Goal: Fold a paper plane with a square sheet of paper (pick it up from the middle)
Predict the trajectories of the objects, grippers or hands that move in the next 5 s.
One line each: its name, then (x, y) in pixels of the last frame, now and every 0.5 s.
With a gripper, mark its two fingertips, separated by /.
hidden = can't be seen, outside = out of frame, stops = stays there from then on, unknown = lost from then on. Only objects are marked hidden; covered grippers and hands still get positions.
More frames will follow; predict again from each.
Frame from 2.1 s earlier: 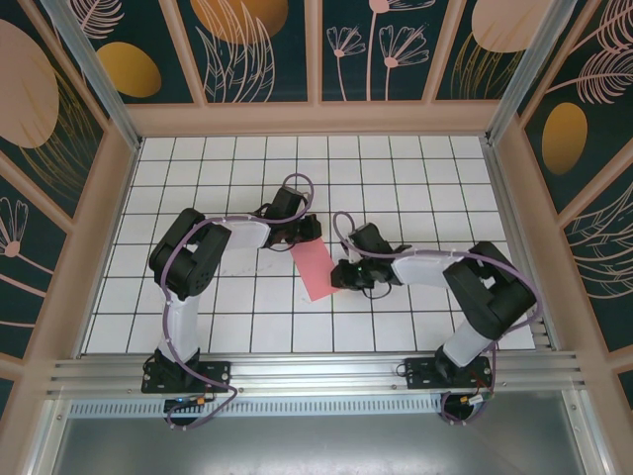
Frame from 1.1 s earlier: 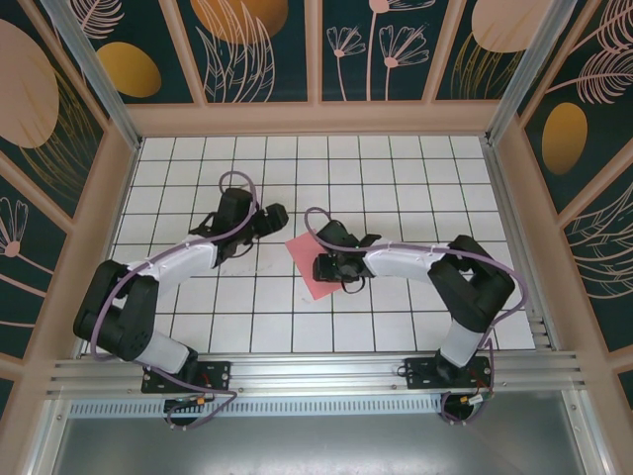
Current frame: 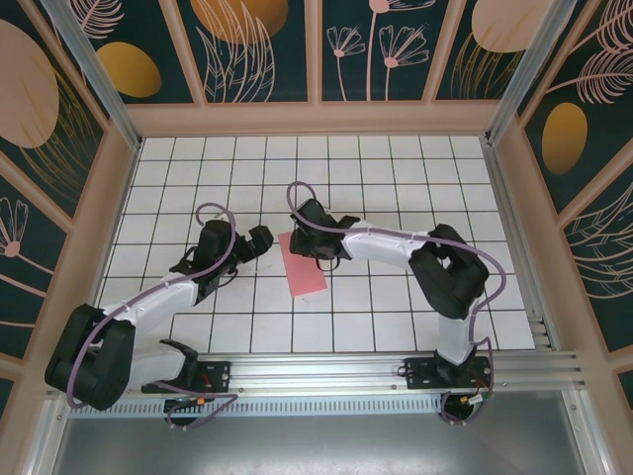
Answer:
robot's left gripper: (241, 248)/(266, 234) (243, 250)/(267, 237) (252, 256)/(274, 244) (260, 260)/(279, 248) (266, 266)/(281, 256) (273, 274)/(289, 265) (283, 278)/(298, 270) (291, 279)/(299, 274) (288, 279)/(293, 277) (289, 278)/(292, 276) (296, 273)/(301, 270)
robot's right gripper: (298, 245)/(314, 247) (297, 242)/(311, 244) (308, 237)/(322, 242) (308, 265)/(322, 268) (304, 252)/(317, 255) (312, 239)/(325, 242) (313, 238)/(326, 242) (312, 238)/(324, 241) (305, 246)/(311, 247) (312, 270)/(314, 271) (310, 271)/(312, 271)

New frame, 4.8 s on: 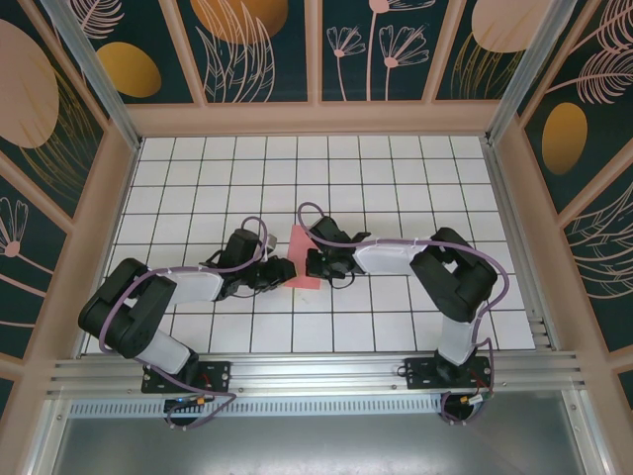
robot's left gripper: (293, 277)/(298, 274) (298, 271)/(303, 267) (298, 271)/(305, 266) (299, 268)/(309, 261) (303, 265)/(305, 263) (304, 265)/(304, 264) (304, 265)/(304, 264) (304, 265)/(304, 264) (306, 261)/(309, 259) stops
robot's right gripper: (311, 271)/(313, 271) (310, 265)/(314, 266) (316, 269)/(319, 269) (319, 265)/(328, 267) (311, 261)/(320, 263) (307, 262)/(315, 264) (306, 260)/(313, 261) (309, 259)/(309, 259) (318, 257)/(319, 257) stops

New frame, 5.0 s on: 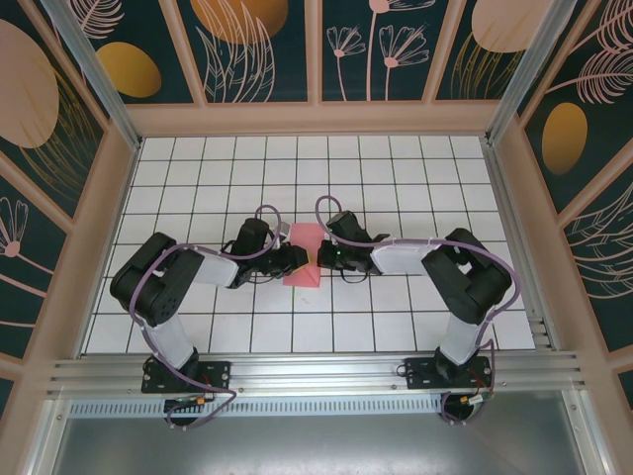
robot's right gripper: (321, 258)/(322, 258) (322, 258)/(322, 258) (322, 256)/(322, 256) (321, 255)/(322, 255) (321, 254)/(322, 254) (321, 254)/(321, 254) (320, 253)/(321, 253) (321, 252)/(321, 252) (319, 250)/(320, 250) (318, 245)/(325, 246) (314, 261)/(316, 261)

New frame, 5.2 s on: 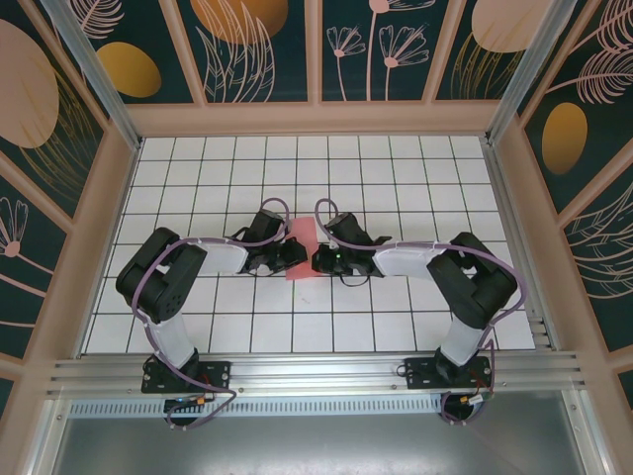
robot's left gripper: (303, 259)/(305, 257) (303, 259)/(305, 257) (303, 259)/(305, 257) (303, 259)/(305, 257) (303, 259)/(305, 257) (302, 258)/(305, 257) (303, 258)/(305, 257) (301, 257)/(304, 256) (296, 253)/(299, 252) (275, 240)/(280, 238) (290, 240)/(294, 239)

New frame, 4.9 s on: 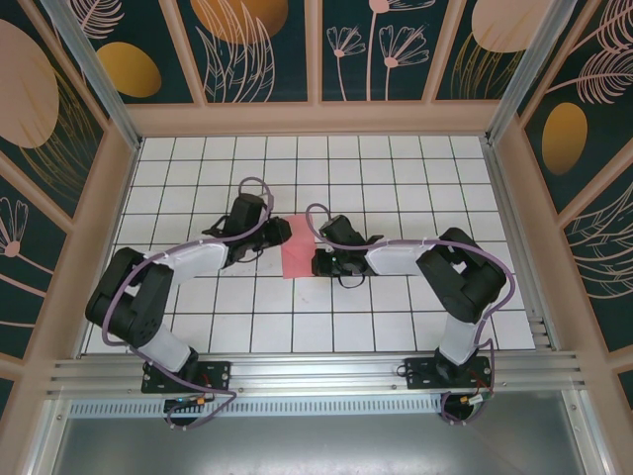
folded pink paper sheet: (299, 245) (299, 245) (299, 245) (299, 245) (299, 245) (299, 245) (299, 245) (300, 245) (300, 244) (300, 244) (288, 230)
robot's left gripper: (284, 231)/(289, 230) (289, 251)/(293, 250) (289, 250)/(291, 249) (289, 249)/(291, 249) (289, 249)/(291, 249) (289, 244)/(298, 241) (282, 246)/(296, 240) (284, 254)/(298, 246) (289, 250)/(300, 244) (294, 249)/(299, 246) (290, 233)/(290, 233)
robot's right gripper: (316, 269)/(318, 269) (316, 268)/(318, 268) (304, 258)/(306, 258) (302, 262)/(304, 262) (317, 274)/(319, 274) (324, 257)/(328, 257) (306, 239)/(314, 240) (308, 241)/(316, 242) (310, 241)/(317, 243) (311, 241)/(317, 242) (322, 215)/(342, 219)

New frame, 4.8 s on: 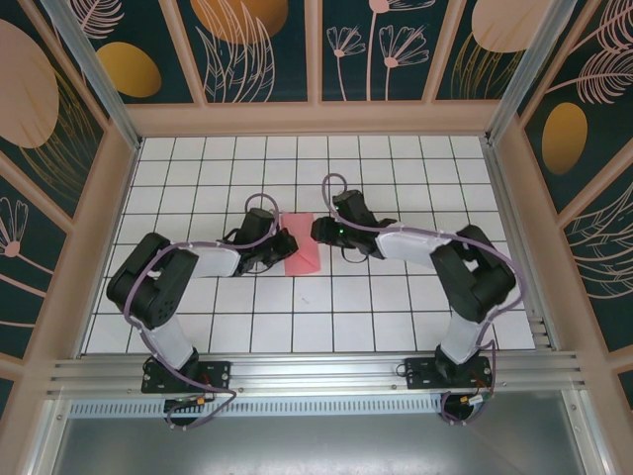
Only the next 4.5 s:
folded pink paper sheet: (300, 244) (271, 209) (230, 201) (250, 216) (270, 231) (281, 238) (284, 239) (285, 242) (286, 246) (288, 250)
robot's left gripper: (295, 245)/(296, 245) (267, 211)/(267, 211) (244, 210)/(245, 210) (271, 237)/(272, 237) (286, 239)/(302, 244) (259, 225)/(288, 222) (268, 243)/(280, 240) (267, 257)/(279, 253) (271, 269)/(285, 260) (272, 275)/(285, 268)
robot's right gripper: (315, 231)/(328, 234) (337, 211)/(366, 219) (359, 209)/(388, 222) (367, 212)/(395, 229) (367, 216)/(394, 233) (337, 227)/(364, 239) (313, 235)/(339, 245) stops

